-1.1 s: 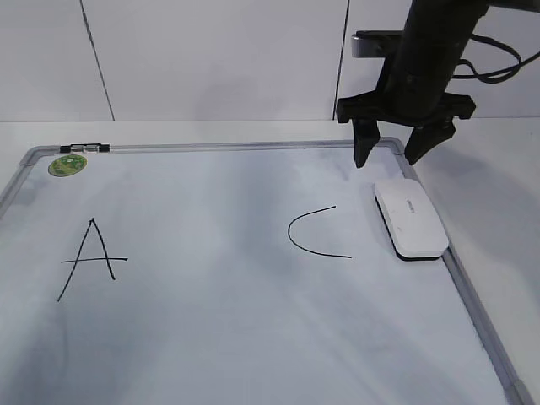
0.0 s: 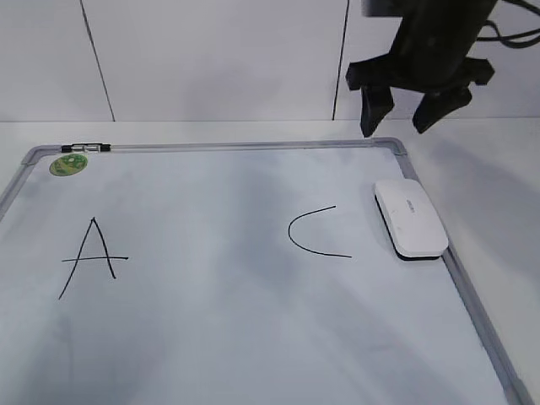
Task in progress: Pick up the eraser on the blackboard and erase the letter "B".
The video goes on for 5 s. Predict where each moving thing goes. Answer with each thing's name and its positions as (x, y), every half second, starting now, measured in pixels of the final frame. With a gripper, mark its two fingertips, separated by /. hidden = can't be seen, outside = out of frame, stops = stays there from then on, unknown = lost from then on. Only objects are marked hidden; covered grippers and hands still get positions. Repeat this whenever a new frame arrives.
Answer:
robot's right gripper: (375, 126)/(421, 123) (436, 93)/(491, 89) outside outside stops

